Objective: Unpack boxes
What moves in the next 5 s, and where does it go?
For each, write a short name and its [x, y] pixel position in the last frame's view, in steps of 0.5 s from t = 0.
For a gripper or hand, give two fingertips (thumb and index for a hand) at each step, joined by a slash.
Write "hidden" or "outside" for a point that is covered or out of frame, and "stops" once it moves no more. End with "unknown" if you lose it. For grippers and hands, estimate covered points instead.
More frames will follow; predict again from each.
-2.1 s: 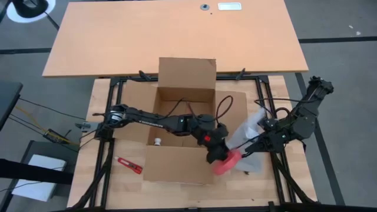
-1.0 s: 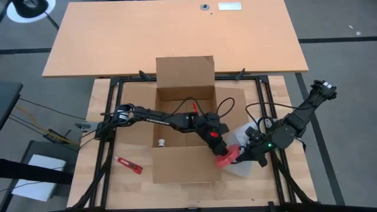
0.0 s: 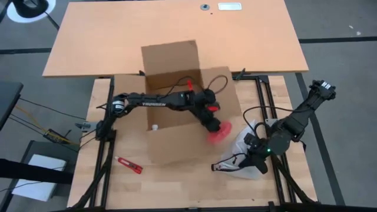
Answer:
round pink object: [219, 132] [219, 141] [220, 150] [218, 152] [216, 148] [214, 145] [227, 163] [228, 166] stops
translucent zipper pouch: [242, 154] [245, 156] [248, 157] [246, 158] [241, 157] [235, 157] [241, 163] [237, 163] [231, 164] [229, 164] [228, 160]
robot's left gripper: [217, 128]/[221, 132] [230, 130]/[232, 134] [219, 144]/[222, 151] [210, 133]/[215, 141] [211, 138]/[216, 146] [207, 132]/[213, 139] [226, 147]/[229, 157] [226, 153]/[228, 165] [216, 142]/[219, 155] [212, 115]/[214, 128] [194, 86]/[197, 97]
robot's right gripper: [239, 166]/[239, 166] [238, 160]/[238, 160] [240, 160]/[240, 160] [238, 161]/[238, 161] [229, 151]/[229, 151] [225, 152]/[225, 152] [222, 148]/[222, 148] [220, 151]/[220, 151] [222, 155]/[223, 155] [222, 153]/[222, 153] [226, 142]/[226, 142]

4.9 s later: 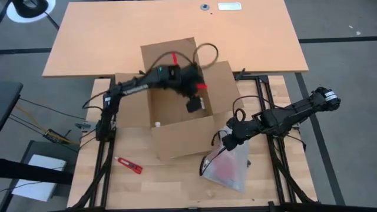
round pink object: [225, 167] [228, 163] [229, 164] [229, 164] [229, 165] [230, 166] [231, 167] stops
robot's left gripper: [197, 90]/[200, 101] [196, 83]/[198, 92] [204, 84]/[207, 93] [200, 84]/[205, 93] [197, 87]/[202, 99] [202, 90]/[205, 102] [204, 91]/[206, 104] [199, 91]/[202, 104] [203, 92]/[206, 104] [203, 98]/[206, 109] [206, 106]/[207, 109]
robot's right gripper: [224, 144]/[224, 144] [228, 139]/[228, 139] [228, 141]/[228, 141] [229, 142]/[229, 142] [229, 142]/[229, 142] [229, 144]/[229, 144] [230, 146]/[230, 146] stops

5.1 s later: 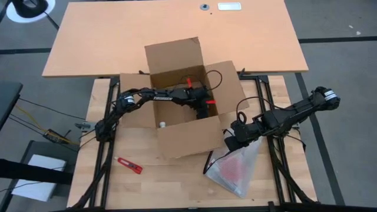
open cardboard box: [182, 99] [181, 98] [188, 98] [190, 98] [192, 100] stops
round pink object: [233, 169] [233, 169] [233, 169] [233, 169] [233, 169] [237, 170] [240, 166] stops
small bottle with white cap: [163, 126] [161, 125] [168, 125] [169, 125] [169, 125] [169, 125] [169, 125] [169, 125] [169, 125] [170, 124] [170, 121]
small white tube: hidden [205, 104] hidden hidden hidden [213, 95] [213, 95] hidden hidden hidden hidden
robot's left gripper: [205, 105]/[206, 108] [202, 98]/[203, 101] [209, 104]/[210, 106] [211, 91]/[213, 93] [212, 88]/[213, 91] [208, 82]/[209, 85] [202, 78]/[203, 80] [184, 73]/[185, 75] [179, 71]/[180, 73] stops
robot's right gripper: [232, 147]/[232, 147] [231, 146]/[232, 146] [232, 146]/[232, 146] [232, 147]/[232, 147] [233, 146]/[233, 146] [241, 150]/[244, 149] [234, 134]/[235, 131] [211, 105]/[212, 98] [207, 92]/[211, 80] [211, 98]/[211, 87] [219, 102]/[218, 93]

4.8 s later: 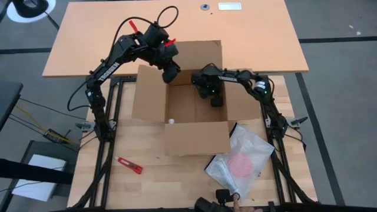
open cardboard box: [196, 98] [190, 97] [192, 97] [194, 96] [197, 95] [201, 95] [200, 94] [197, 94] [192, 94] [186, 93] [186, 95]
small bottle with white cap: [171, 123] [168, 119] [168, 117] [171, 116] [174, 117] [178, 117] [177, 117] [174, 115] [171, 114] [164, 114] [163, 115]
human hand: [232, 210]/[236, 195] [227, 211]/[229, 197] [227, 210]/[225, 194] [228, 210]/[226, 192] [230, 210]/[230, 193] [232, 210]/[234, 194] [232, 210]/[233, 193] [229, 209]/[228, 191] [226, 209]/[224, 193] [224, 209]/[222, 193] [226, 208]/[227, 192]
robot's left gripper: [179, 69]/[180, 71] [180, 69]/[180, 71] [181, 67]/[181, 70] [181, 67]/[182, 70] [183, 67]/[184, 69] stops
robot's right gripper: [219, 102]/[218, 92] [210, 102]/[211, 94] [205, 97]/[203, 88] [216, 101]/[214, 92] [225, 104]/[224, 94] [225, 97]/[224, 88] [201, 89]/[202, 80] [202, 93]/[202, 84] [213, 99]/[210, 91] [196, 89]/[196, 85] [210, 92]/[210, 87]

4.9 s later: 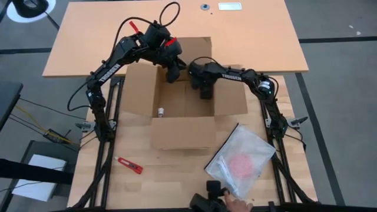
open cardboard box: [184, 94] [196, 99] [183, 95] [189, 93] [196, 92] [199, 92] stops
small bottle with white cap: [161, 113] [173, 122] [158, 117] [165, 116] [172, 116] [175, 116] stops
small white tube: hidden [194, 90] [196, 90] hidden hidden hidden [201, 80] [206, 84] [229, 128] [251, 167] hidden
human hand: [226, 208]/[226, 191] [227, 210]/[229, 196] [223, 210]/[220, 199] outside outside outside outside outside outside outside outside
robot's left gripper: [185, 66]/[186, 68] [186, 66]/[186, 69] [186, 66]/[186, 69] [186, 66]/[186, 69] [186, 66]/[186, 69] [186, 66]/[186, 69] [185, 65]/[186, 68] [177, 59]/[178, 62] [173, 69]/[174, 71] [175, 78]/[176, 80] [174, 79]/[175, 82]
robot's right gripper: [204, 88]/[204, 84] [211, 97]/[210, 92] [197, 99]/[199, 92] [199, 95]/[202, 90] [199, 90]/[205, 86] [204, 91]/[210, 88] [206, 90]/[208, 89] [206, 86]/[207, 85] [228, 135]/[228, 132] [259, 174]/[260, 172] [266, 187]/[268, 185]

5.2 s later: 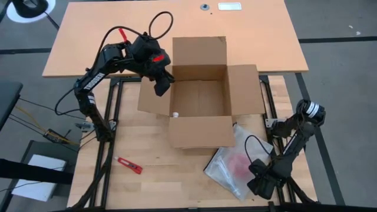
open cardboard box: [201, 93] [201, 93] [202, 93] [201, 100] [199, 109] [200, 116] [203, 119] [203, 124] [200, 126] [197, 131] [196, 133]
small bottle with white cap: [176, 117] [176, 117] [176, 117] [174, 111] [171, 101] [171, 98] [173, 105] [173, 108] [171, 108] [168, 113] [164, 114]
robot's left gripper: [174, 79]/[175, 82] [165, 77]/[170, 83] [165, 88]/[171, 92] [172, 92]/[177, 94] [180, 78]/[180, 79] [185, 77]/[186, 78] [188, 82]/[189, 82] [189, 84]/[190, 85] [189, 86]/[189, 86] [187, 92]/[187, 93] [188, 97]/[188, 98]
robot's right gripper: [263, 185]/[268, 180] [260, 182]/[269, 177] [258, 178]/[266, 173] [257, 177]/[265, 172] [254, 166]/[260, 159] [225, 145]/[228, 136] [190, 122]/[190, 114] [178, 116]/[178, 107] [177, 116]/[176, 108] [177, 119]/[176, 110] [168, 122]/[168, 114]

